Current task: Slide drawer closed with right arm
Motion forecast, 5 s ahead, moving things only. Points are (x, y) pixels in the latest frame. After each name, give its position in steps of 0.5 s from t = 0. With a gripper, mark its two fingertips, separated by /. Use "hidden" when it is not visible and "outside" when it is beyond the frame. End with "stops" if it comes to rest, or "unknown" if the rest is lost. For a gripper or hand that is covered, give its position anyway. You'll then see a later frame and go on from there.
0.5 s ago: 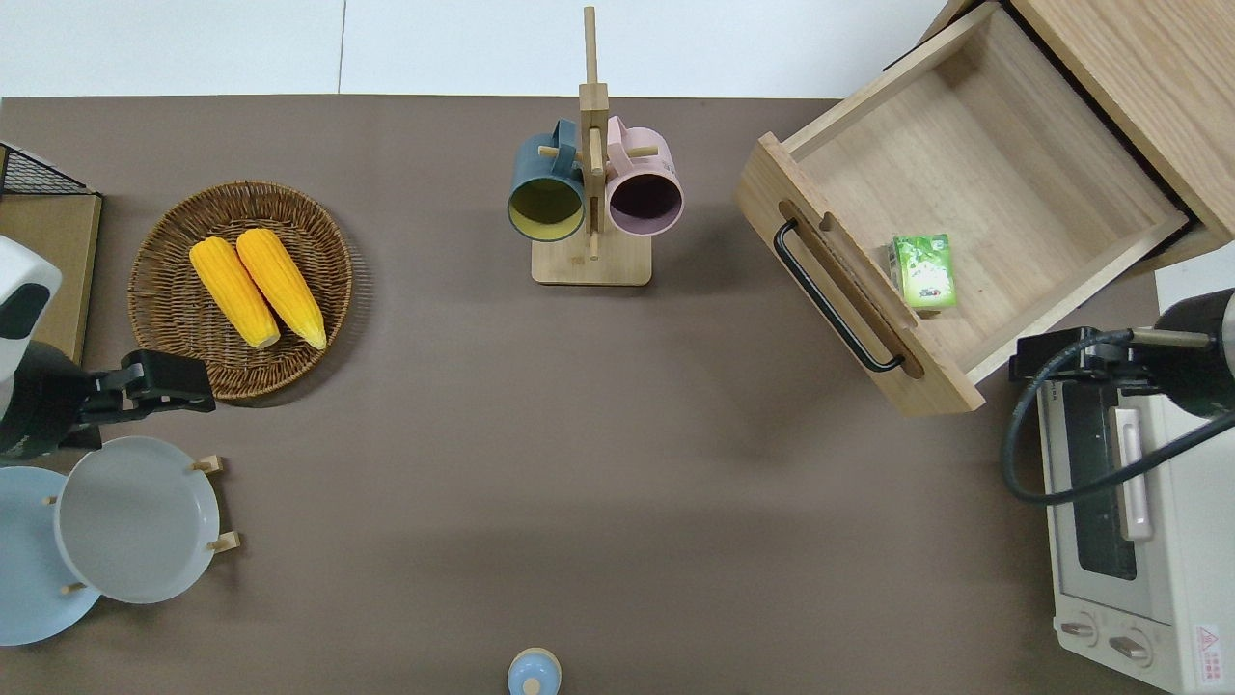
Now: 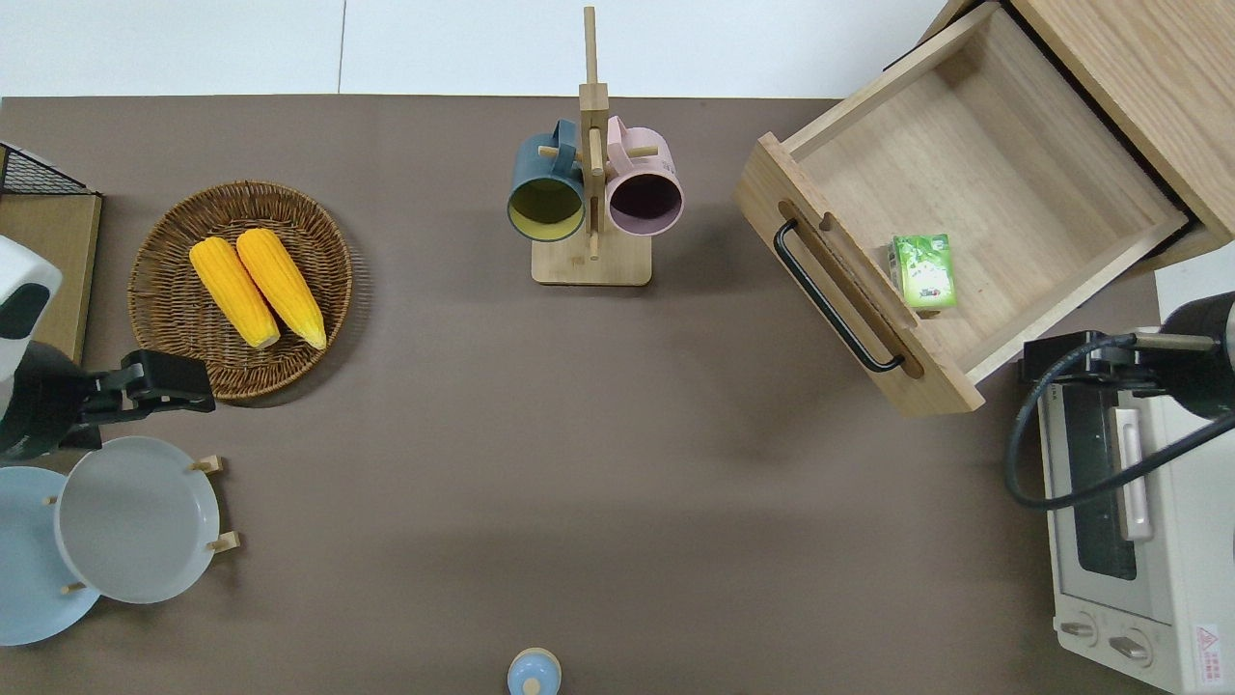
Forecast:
wooden drawer with black handle: (959, 212) (959, 212) (959, 212) (959, 212) (959, 212) (959, 212) (959, 212) (959, 212) (961, 211) (970, 204) (979, 198)
robot's right gripper: (1135, 384)/(1027, 373) (1131, 384)/(1020, 377) (1123, 386)/(1012, 380) (1083, 402)/(1019, 399) (993, 439)/(989, 438) (912, 467)/(911, 466) (811, 457)/(810, 456) (776, 428)/(775, 427) (765, 396)/(765, 395) (783, 367)/(783, 367) (818, 334)/(817, 334)

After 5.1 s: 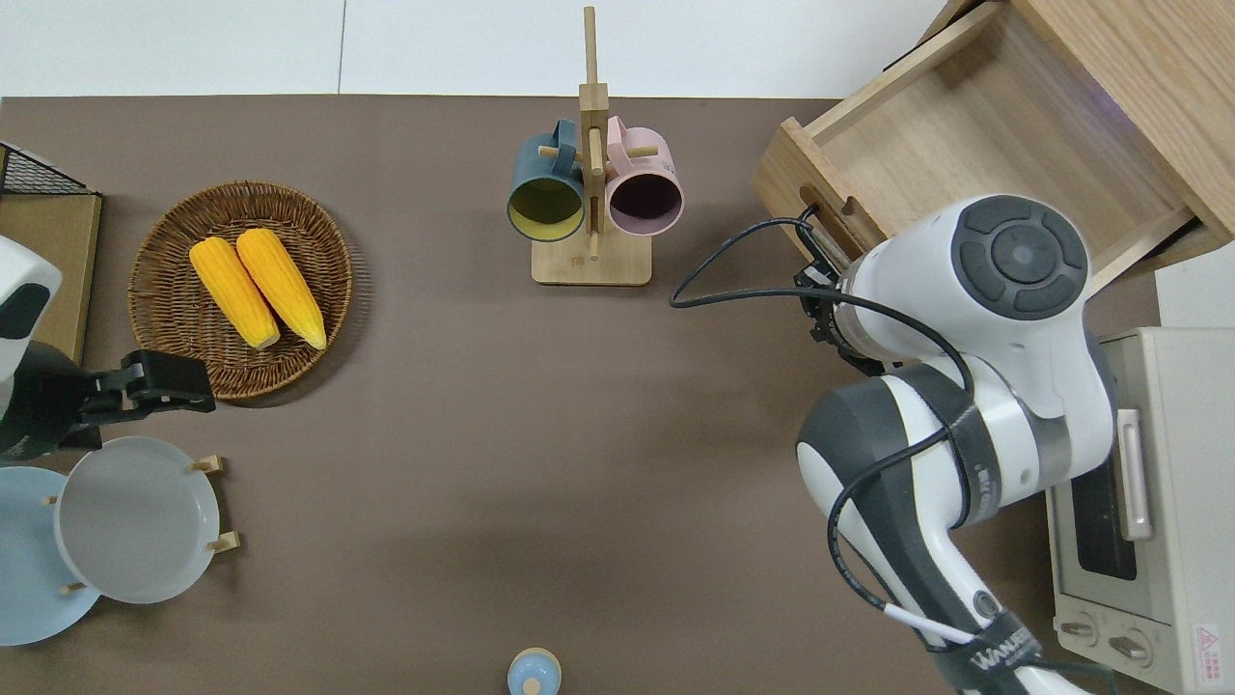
wooden drawer with black handle: (980, 197) (1034, 159) (1087, 121) (1134, 87) (1162, 68) stops
small green packet: hidden hidden (1056, 176) (1095, 149) hidden hidden hidden hidden hidden hidden hidden
robot's right gripper: (823, 331)/(822, 330) (881, 295)/(881, 294) (947, 272)/(946, 271) (1015, 259)/(1014, 259) (1061, 252)/(1060, 251) (1060, 247)/(1060, 246) (1029, 281)/(976, 263) (1128, 344)/(1022, 343) (1182, 400)/(1071, 405) (1154, 407)/(1044, 415) (1156, 416)/(1046, 424)

